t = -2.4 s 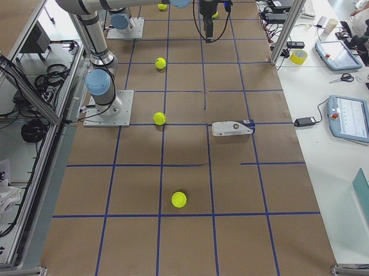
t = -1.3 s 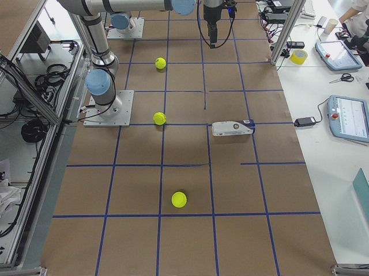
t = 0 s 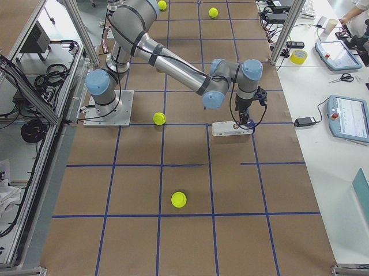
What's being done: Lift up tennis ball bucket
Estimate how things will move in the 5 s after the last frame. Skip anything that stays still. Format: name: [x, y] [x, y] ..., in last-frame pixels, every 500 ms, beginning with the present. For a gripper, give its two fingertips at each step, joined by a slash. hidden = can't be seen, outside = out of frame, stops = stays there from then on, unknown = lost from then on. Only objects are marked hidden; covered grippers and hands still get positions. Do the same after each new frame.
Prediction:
white tennis ball can: [233, 128] [233, 128] [233, 128] [233, 128] [233, 128] [236, 125] [237, 101] [235, 79] [226, 62] [218, 50] [214, 49]
robot's right gripper: [237, 112]/[241, 125] [234, 119]/[238, 132] [232, 121]/[235, 135] [232, 123]/[236, 136] [232, 124]/[235, 136] [234, 123]/[238, 133] [238, 104]/[244, 113] [232, 77]/[241, 83] [222, 56]/[232, 58] [212, 48]/[222, 48] [207, 47]/[216, 44]

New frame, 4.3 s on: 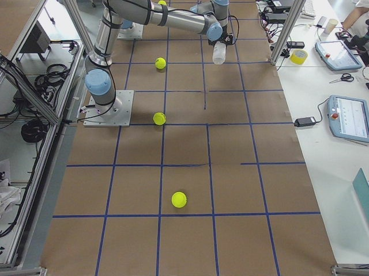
white tennis ball can: [220, 50] [216, 49] [212, 49] stops
robot's left gripper: outside outside outside outside outside outside outside [202, 4]/[205, 5] [207, 15]/[209, 14] [209, 25]/[210, 25] [209, 33]/[211, 32]
robot's right gripper: [216, 50]/[226, 50] [209, 47]/[218, 45] [205, 48]/[214, 45] [204, 50]/[213, 48] [203, 50]/[215, 48] [206, 44]/[218, 42] [208, 39]/[222, 38] [209, 35]/[223, 38] [205, 36]/[219, 44] [200, 33]/[209, 44] [196, 27]/[198, 38]

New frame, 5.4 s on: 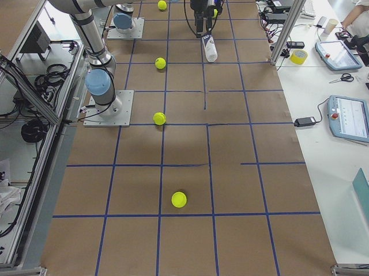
white tennis ball can: [210, 48] [210, 48] [212, 46] [215, 40] [217, 34] [217, 31] stops
robot's left gripper: [208, 36]/[210, 35] [207, 38]/[209, 37] [211, 36]/[211, 36] [219, 27]/[219, 27] [221, 21]/[221, 21] [219, 22]/[219, 22] [218, 22]/[218, 22] [217, 22]/[217, 23] [217, 13]/[218, 19] [216, 2]/[216, 9] outside

